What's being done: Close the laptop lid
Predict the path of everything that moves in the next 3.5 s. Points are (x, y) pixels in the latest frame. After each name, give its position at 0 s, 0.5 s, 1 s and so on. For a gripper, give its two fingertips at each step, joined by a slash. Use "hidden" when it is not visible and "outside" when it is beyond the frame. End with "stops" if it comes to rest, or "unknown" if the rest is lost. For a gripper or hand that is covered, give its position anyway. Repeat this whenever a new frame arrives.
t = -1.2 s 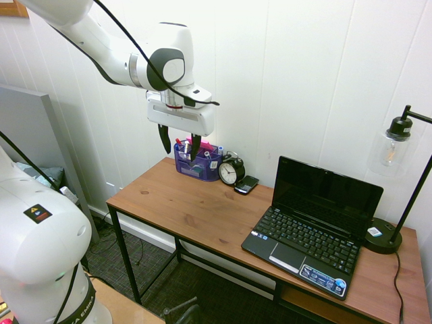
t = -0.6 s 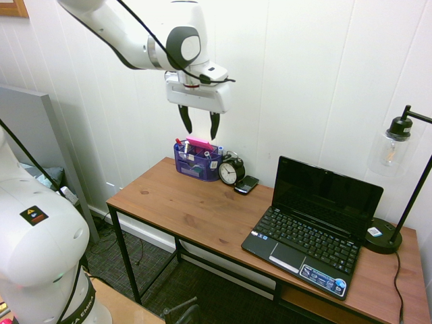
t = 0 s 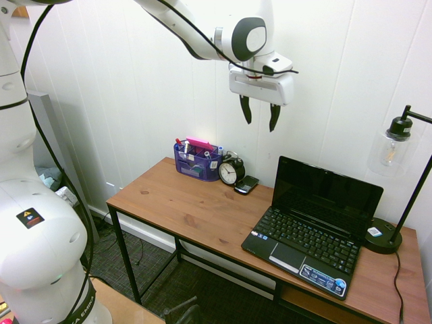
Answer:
black laptop: (314, 227) (314, 227) (314, 227) (314, 227) (314, 227) (312, 230) (308, 240) (304, 250)
gripper: (270, 129)/(250, 121) (302, 142)/(282, 131) (328, 160)/(309, 147) (331, 171)/(316, 160) (325, 175)/(318, 169) (316, 187)/(316, 186) (306, 204)/(306, 204) (292, 231)/(292, 231)

